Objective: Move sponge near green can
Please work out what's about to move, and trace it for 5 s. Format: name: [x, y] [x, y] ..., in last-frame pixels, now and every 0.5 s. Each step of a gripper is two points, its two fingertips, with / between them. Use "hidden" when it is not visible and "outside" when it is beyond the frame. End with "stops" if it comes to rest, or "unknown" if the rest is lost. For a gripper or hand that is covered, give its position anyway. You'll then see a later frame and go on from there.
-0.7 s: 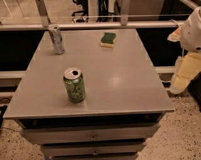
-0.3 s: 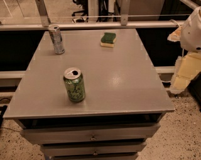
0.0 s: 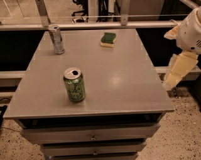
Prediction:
green and yellow sponge: [108, 40] [108, 40] [108, 40] [108, 40] [108, 40] [108, 40] [108, 40] [108, 40] [109, 38] [111, 35] [110, 30]
robot gripper with yellow fingers: [166, 88]/[165, 36] [149, 72]/[155, 30] [136, 63]/[146, 27] [126, 58]/[138, 26] [116, 53]/[129, 25] [110, 51]/[124, 28] [105, 49]/[118, 31] [102, 47]/[112, 34] [105, 45]/[111, 36] [108, 40]/[112, 34] [110, 36]/[114, 29]

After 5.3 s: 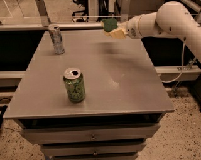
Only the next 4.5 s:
green and yellow sponge: [110, 27] [109, 30] [109, 38] [106, 51] [103, 65] [100, 73] [96, 78] [94, 79] [94, 83] [94, 83]
robot gripper with yellow fingers: [111, 34]/[115, 27] [111, 37]/[115, 30] [112, 46]/[115, 38] [111, 59]/[113, 49] [110, 73]/[111, 61] [109, 81]/[108, 69] [105, 86]/[103, 73] [102, 87]/[101, 73] [107, 94]/[105, 64] [115, 88]/[113, 50]

